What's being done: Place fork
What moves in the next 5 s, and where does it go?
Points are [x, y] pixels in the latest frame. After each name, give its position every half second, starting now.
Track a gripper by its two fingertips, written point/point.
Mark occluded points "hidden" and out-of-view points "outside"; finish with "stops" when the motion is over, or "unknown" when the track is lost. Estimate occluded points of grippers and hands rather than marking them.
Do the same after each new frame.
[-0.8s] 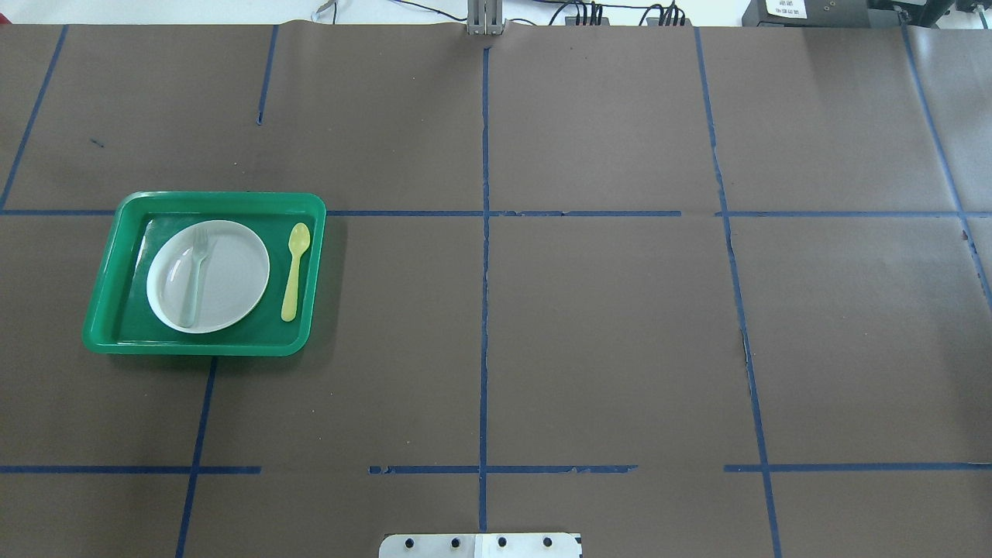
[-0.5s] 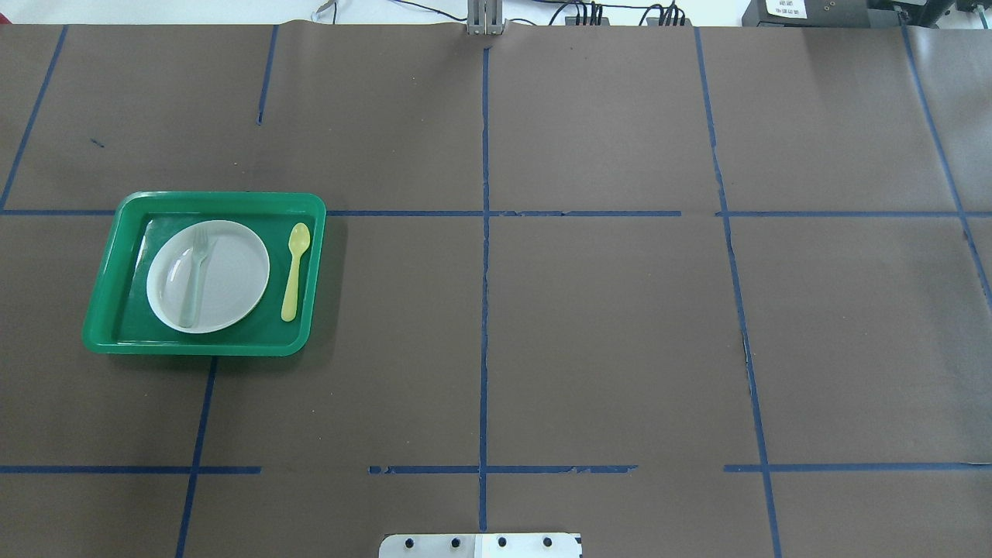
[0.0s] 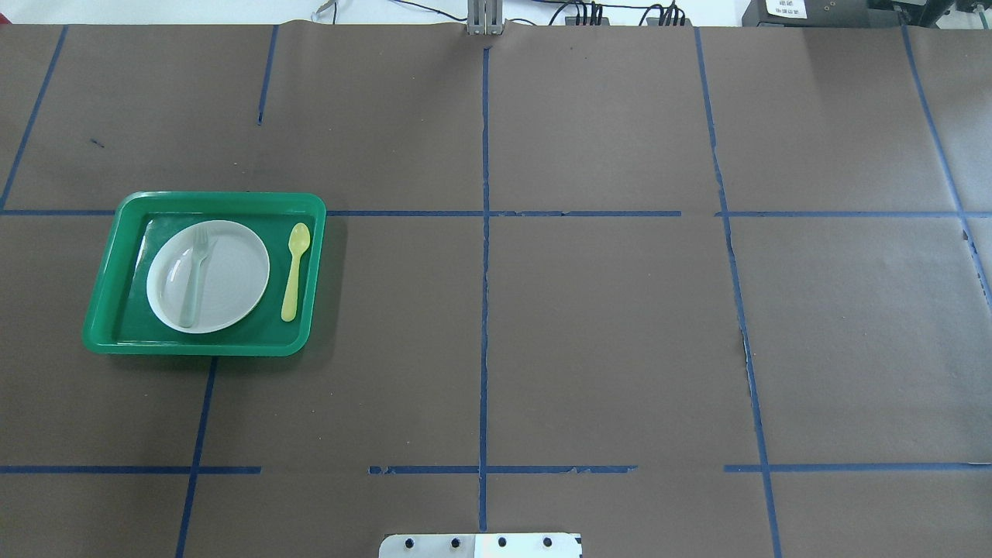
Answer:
pale green plastic fork: [195, 279] [195, 279] [195, 279] [195, 279] [195, 279] [195, 279] [195, 279] [195, 279] [194, 280] [192, 282] [149, 262]
robot's left gripper: outside outside [19, 215]/[78, 219] [139, 246]/[195, 247] [165, 265]/[212, 265] [170, 274]/[216, 275] [171, 278]/[215, 279] [175, 281]/[216, 282] [183, 284]/[211, 284] [193, 291]/[202, 291] [143, 268]/[153, 268]

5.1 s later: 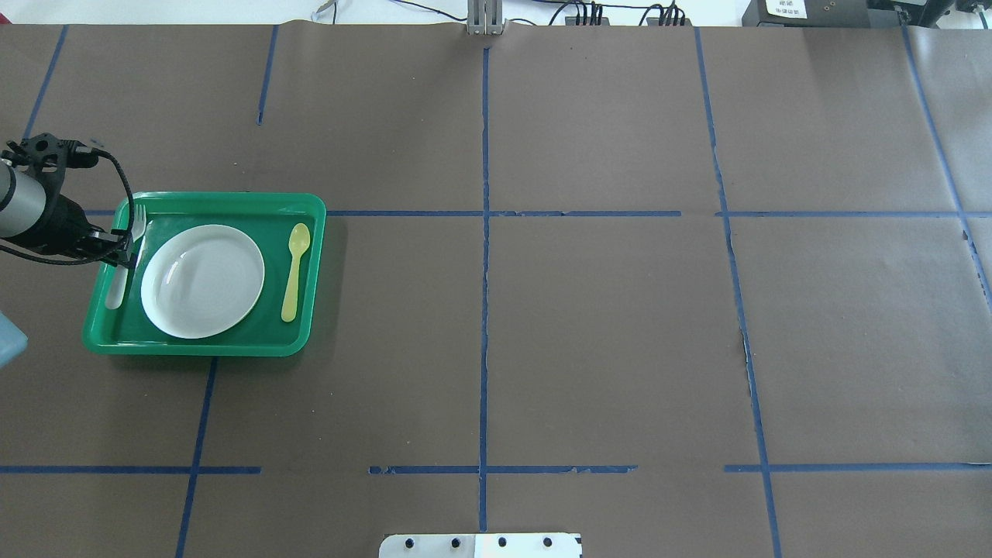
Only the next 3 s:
robot's left gripper: [130, 265]/[140, 265] [120, 263]/[130, 263] [118, 267]/[128, 267] [120, 267]/[130, 267] [121, 266]/[132, 266] [100, 263]/[145, 264] outside/[8, 216]

